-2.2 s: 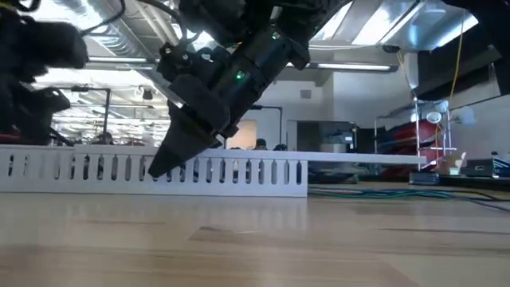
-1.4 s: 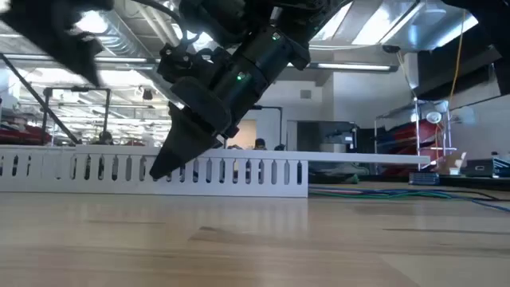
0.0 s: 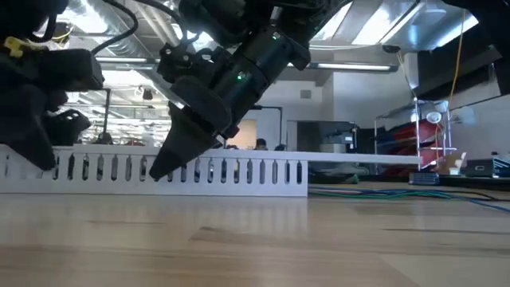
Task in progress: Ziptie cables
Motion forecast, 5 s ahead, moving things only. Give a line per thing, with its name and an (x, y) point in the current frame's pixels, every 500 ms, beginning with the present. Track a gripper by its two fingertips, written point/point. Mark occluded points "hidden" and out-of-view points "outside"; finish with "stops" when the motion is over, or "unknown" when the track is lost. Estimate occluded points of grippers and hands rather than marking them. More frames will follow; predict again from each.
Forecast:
bundle of coloured cables: (373, 193) (369, 192) (366, 192) stops
left gripper: (50, 170)/(62, 158) (65, 168)/(73, 155) (79, 166)/(83, 153) (86, 165)/(89, 151) stops
right gripper: (153, 179)/(163, 168) (158, 156)/(169, 155) (164, 134)/(174, 142) (164, 113)/(176, 124) (162, 92)/(176, 102) (163, 94)/(177, 104) (163, 93)/(178, 104) (163, 97)/(176, 110) stops

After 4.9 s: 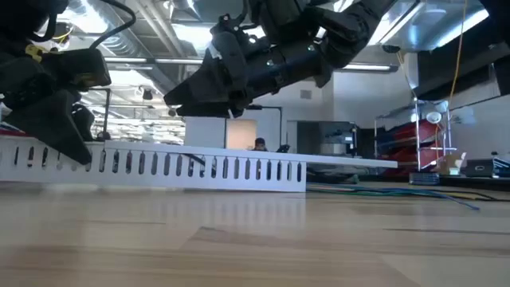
long white duct cover: (251, 154) (251, 154) (250, 154) (249, 154) (249, 154) (249, 154) (249, 154) (245, 154) (226, 154) (208, 153) (202, 150)
bundle of coloured cables: (363, 191) (362, 191) (360, 191) (359, 191) (359, 191) (359, 191) (359, 191) (358, 190) (352, 190) (346, 189) (342, 189)
left gripper: (88, 165)/(91, 151) (89, 165)/(91, 151) (89, 164)/(91, 151) (87, 164)/(90, 151) (87, 164)/(90, 151) (87, 164)/(90, 151) (87, 164)/(89, 151) (86, 166)/(88, 153) (83, 173)/(87, 158) (81, 180)/(87, 163) (80, 174)/(87, 156)
right gripper: (164, 100)/(176, 112) (165, 102)/(178, 113) (167, 106)/(180, 115) (166, 106)/(179, 116) (161, 109)/(173, 118) (150, 120)/(164, 127) (144, 135)/(158, 139) (133, 147)/(149, 148) (107, 146)/(124, 149) (80, 144)/(99, 150) (74, 131)/(94, 139)

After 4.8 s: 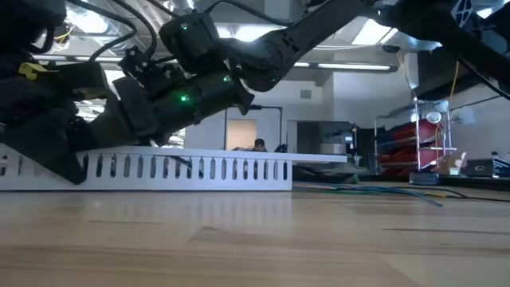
white slotted cable duct: (140, 169) (141, 154) (142, 155) (142, 166) (142, 171) stops
long white duct cover: (197, 153) (210, 145) (209, 145) (198, 151) (192, 154) stops
bundle of coloured cables: (343, 189) (342, 189) (343, 189) (346, 190) (347, 190) (353, 190) stops
left gripper: (80, 184)/(86, 166) (81, 159)/(88, 141) (59, 149)/(72, 138) (23, 148)/(46, 149) (4, 160)/(31, 156) (6, 164)/(33, 156) (7, 163)/(33, 156) (1, 163)/(30, 156) (5, 163)/(33, 156) stops
right gripper: (64, 143)/(84, 150) (88, 112)/(109, 122) (109, 105)/(127, 117) (127, 114)/(142, 127) (130, 123)/(144, 134) (108, 135)/(126, 143) (109, 147)/(126, 148) (101, 148)/(120, 150) (99, 138)/(117, 144) (105, 148)/(123, 148) (116, 167)/(130, 160)

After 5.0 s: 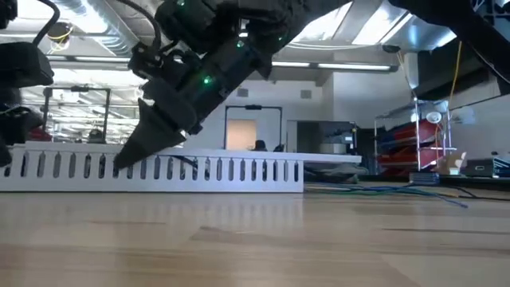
long white duct cover: (193, 152) (181, 148) (169, 149) (168, 151) (170, 152) (170, 152) (170, 150) (164, 149) (158, 150) (146, 149) (142, 147)
left gripper: (8, 164)/(33, 156) (2, 162)/(31, 154) (0, 163)/(25, 155) (0, 161)/(25, 153) (0, 147)/(12, 142) (0, 159)/(12, 152) (0, 161)/(14, 154) (0, 161)/(13, 154) (0, 162)/(11, 155) (0, 162)/(10, 155) (0, 160)/(15, 153)
right gripper: (116, 167)/(130, 160) (97, 159)/(115, 155) (73, 159)/(95, 155) (78, 163)/(97, 157) (79, 164)/(99, 158) (80, 167)/(100, 160) (65, 161)/(87, 156) (47, 158)/(73, 154) (31, 155)/(59, 152) (7, 152)/(36, 150) (1, 142)/(31, 144)

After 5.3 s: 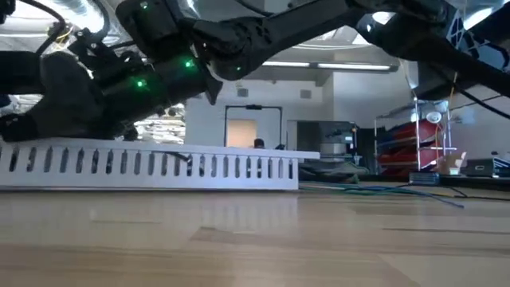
white slotted cable duct: (143, 166) (144, 171) (144, 171) (152, 171) (164, 171) (166, 171) (169, 171) (171, 171) stops
long white duct cover: (143, 146) (151, 151) (151, 151) (164, 152) (187, 153) (194, 154) (200, 154) stops
bundle of coloured cables: (351, 189) (351, 190) (351, 190) (363, 190) (383, 191) (387, 191) (391, 191) (394, 191) stops
left gripper: (0, 159)/(20, 151) (0, 140)/(19, 144) (0, 104)/(0, 110) outside outside outside (0, 154)/(14, 150) (0, 156)/(10, 152) (0, 159)/(3, 154) (0, 161)/(4, 155) (0, 155)/(15, 150)
right gripper: (2, 136)/(33, 140) (94, 112)/(114, 120) (94, 114)/(112, 122) (122, 138)/(138, 138) (159, 157)/(169, 151) (161, 156)/(172, 151) (162, 155)/(173, 151) (159, 156)/(171, 151) (159, 156)/(171, 151) (157, 156)/(169, 151) (149, 153)/(163, 150)

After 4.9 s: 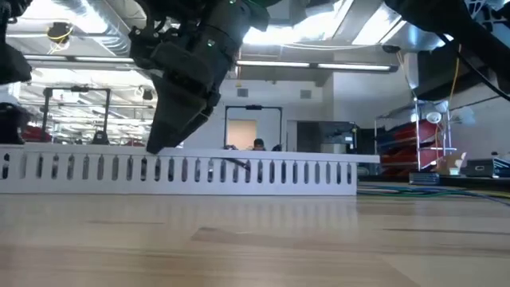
white slotted cable duct: (175, 173) (171, 172) (175, 172) (175, 172) (175, 171) (175, 170) (175, 169) (174, 169) (169, 170) (161, 169) (152, 167)
long white duct cover: (202, 153) (194, 153) (205, 154) (206, 154) (208, 154) (210, 153) (211, 152) (204, 152) (187, 152) (168, 150) (152, 147)
bundle of coloured cables: (399, 191) (394, 191) (398, 191) (398, 191) (398, 191) (399, 191) (399, 191) (397, 190) (391, 190) (381, 190) (371, 190)
left gripper: (0, 155)/(18, 150) (0, 155)/(3, 150) (0, 158)/(21, 151) (15, 165)/(34, 155) (27, 170)/(44, 158) (33, 169)/(47, 157) (35, 167)/(49, 155) (34, 168)/(48, 156) (28, 170)/(44, 158) stops
right gripper: (149, 153)/(163, 150) (149, 154)/(163, 150) (147, 153)/(160, 150) (120, 135)/(137, 137) (86, 117)/(111, 123) (93, 110)/(117, 119) (142, 135)/(154, 138) (132, 162)/(146, 156) (112, 161)/(129, 156) (85, 158)/(105, 153) (58, 155)/(83, 151)

